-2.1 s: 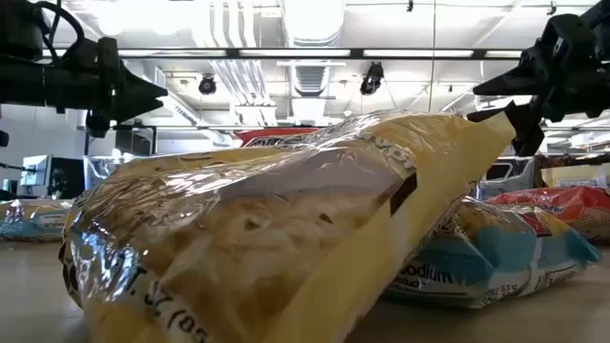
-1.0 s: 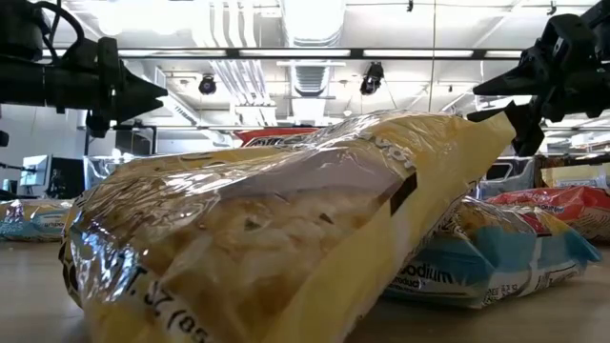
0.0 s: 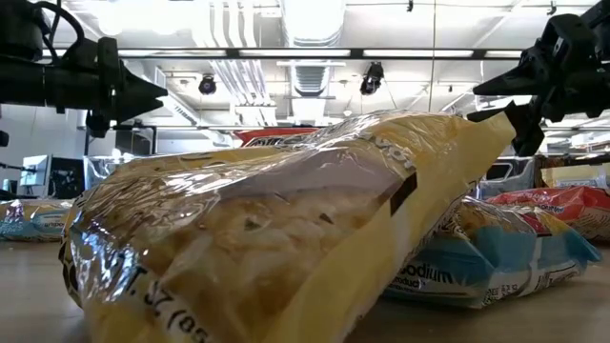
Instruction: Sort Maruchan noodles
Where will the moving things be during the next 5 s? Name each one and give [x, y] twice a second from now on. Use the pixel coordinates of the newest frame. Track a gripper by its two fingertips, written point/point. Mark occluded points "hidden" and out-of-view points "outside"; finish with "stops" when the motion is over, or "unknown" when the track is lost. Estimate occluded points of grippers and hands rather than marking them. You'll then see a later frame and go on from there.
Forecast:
robot's left gripper: [164, 104]/[168, 95] [164, 104]/[168, 95] [164, 104]/[168, 95] [164, 104]/[168, 95] [164, 105]/[167, 96] [163, 105]/[167, 95] [163, 106]/[167, 96] [165, 95]/[166, 82] [165, 84]/[168, 71] [164, 109]/[172, 96] [156, 115]/[167, 100]

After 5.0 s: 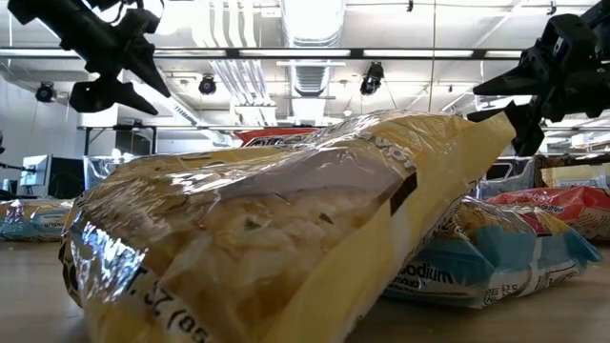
red ramen packet: [290, 155] [290, 155] [290, 155] [290, 155] [290, 155] [290, 155] [290, 155] [290, 157] [291, 159] [295, 159] [317, 143]
robot's left gripper: [156, 115]/[167, 100] [147, 120]/[163, 96] [119, 146]/[136, 123] [179, 131]/[193, 100] [239, 101]/[242, 67] [271, 111]/[272, 96] [291, 140]/[291, 127] [298, 169]/[296, 155] [296, 188]/[294, 177] [296, 185]/[295, 180] [312, 154]/[312, 149]

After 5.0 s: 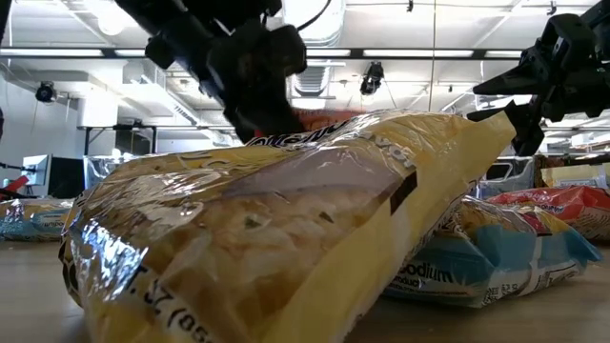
red ramen packet: [317, 143] [324, 91] [270, 98] [209, 128] [193, 145] [175, 155] [171, 161] [170, 172] hidden hidden hidden
robot's left gripper: [312, 154]/[312, 149] [310, 88]/[311, 82] [259, 81]/[259, 79] [204, 121]/[204, 121] [188, 140]/[190, 141] [170, 150]/[171, 151] [163, 154]/[164, 156] [165, 173]/[166, 174] [159, 181]/[161, 183] [158, 179]/[160, 184] [164, 170]/[166, 175]

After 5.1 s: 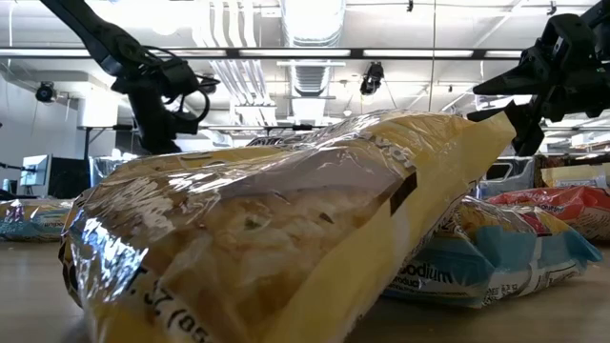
robot's left gripper: [166, 169]/[169, 174] [172, 148]/[176, 153] [179, 124]/[185, 122] [191, 115]/[195, 110] [218, 99]/[224, 74] [234, 135]/[239, 85] [220, 177]/[187, 112] [225, 192]/[178, 103] [241, 221]/[190, 120] [242, 228]/[187, 121] [230, 248]/[160, 130]

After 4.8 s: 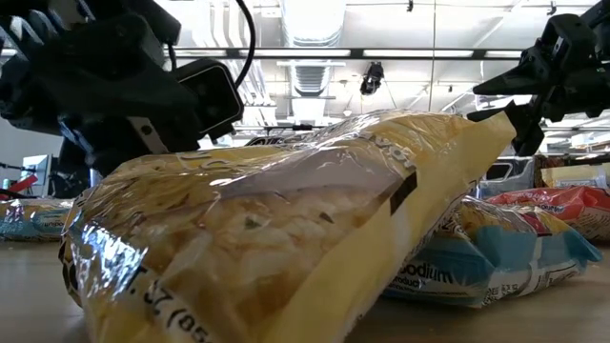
yellow Maruchan ramen packet: [272, 229] [272, 229] [280, 227] [278, 216] [276, 200] [273, 188] [297, 126] [325, 43] [333, 48] [327, 91] [317, 123]
robot's left gripper: [232, 235]/[167, 120] [237, 253]/[158, 130] [275, 257]/[188, 105] [258, 238]/[195, 129] [233, 207]/[198, 148] [214, 182]/[178, 124] [277, 119]/[256, 69] [318, 43]/[306, 8] [318, 45]/[312, 25] [306, 96]/[307, 86] [310, 134]/[313, 129]

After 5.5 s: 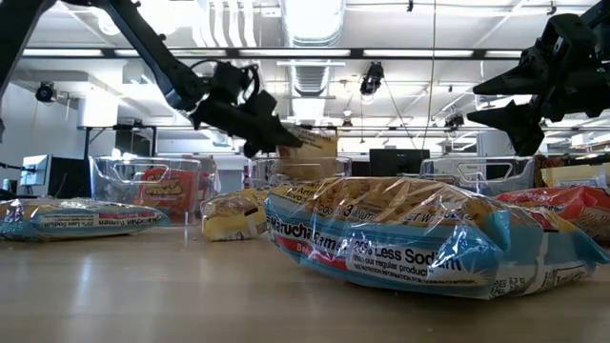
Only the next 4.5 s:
yellow Maruchan ramen packet: [307, 154] [303, 166] [299, 177] [296, 187] stops
robot's left gripper: [298, 149]/[301, 145] [298, 165]/[301, 161] [300, 171]/[304, 166] [305, 150]/[308, 144] [326, 131]/[328, 121] [323, 118]/[326, 106] [268, 118]/[272, 102] [248, 107]/[250, 88] [243, 80]/[238, 53] [260, 129]/[268, 107]

